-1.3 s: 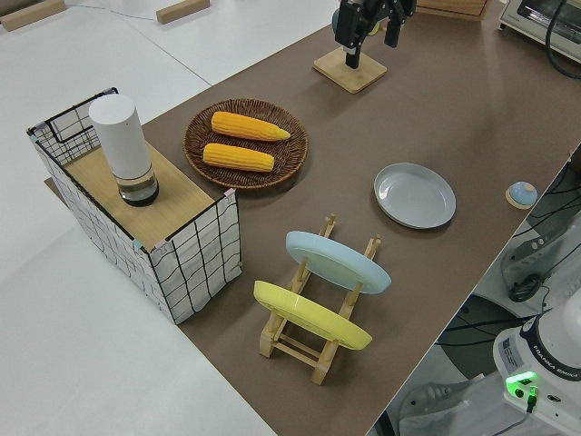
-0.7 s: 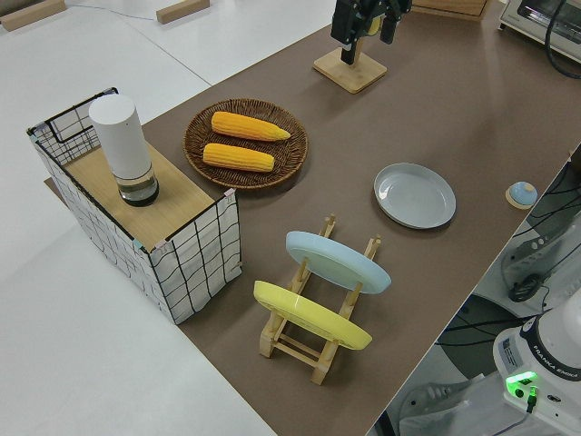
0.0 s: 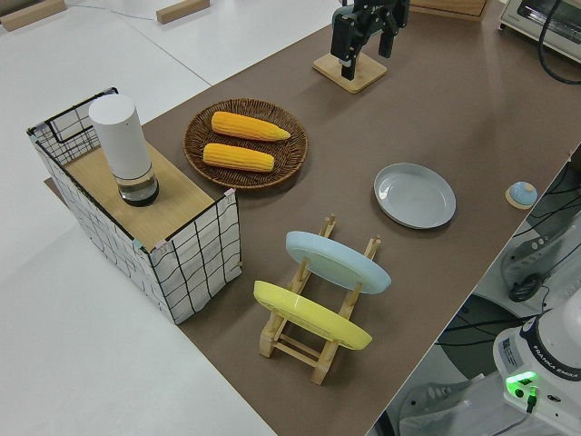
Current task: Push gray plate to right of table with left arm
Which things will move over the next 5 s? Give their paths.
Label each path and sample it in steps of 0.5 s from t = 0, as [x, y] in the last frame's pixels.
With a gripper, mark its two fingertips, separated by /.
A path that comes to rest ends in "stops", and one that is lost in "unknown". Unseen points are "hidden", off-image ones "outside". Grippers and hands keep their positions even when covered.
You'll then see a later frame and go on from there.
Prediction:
gray plate: [415, 195] [415, 195] [415, 195] [415, 195] [415, 195] [415, 195] [415, 195] [415, 195] [411, 191] [408, 185] [421, 161]
black robot gripper: [348, 78]/[384, 56] [364, 114]/[398, 90] [379, 149]/[411, 124] [381, 174]/[411, 148] [382, 198]/[411, 173] [382, 209]/[411, 183] [382, 218]/[410, 192] [381, 227]/[409, 200] [383, 219]/[411, 192] [386, 208]/[413, 182] [401, 183]/[428, 159]

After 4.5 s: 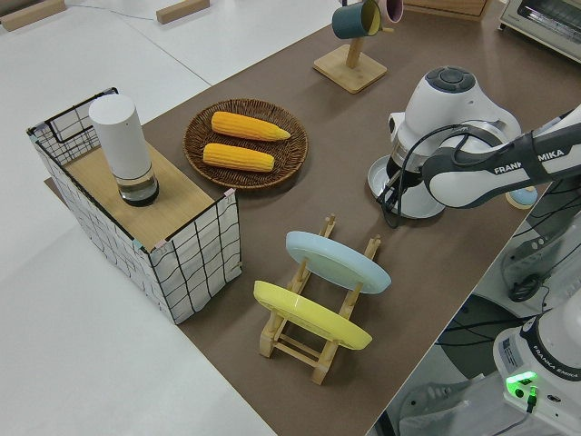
gray plate: [408, 186] [420, 163] [433, 139] [447, 116] [460, 93] [463, 87] [465, 85] stops
black robot gripper: [385, 210]/[412, 183] [400, 185]/[427, 160] [416, 160]/[441, 137] [432, 136]/[455, 115] [447, 112]/[469, 92] [441, 107]/[462, 87] [430, 104]/[452, 85] [420, 102]/[442, 83] [398, 92]/[425, 74] [374, 82]/[409, 64] [354, 74]/[394, 56]

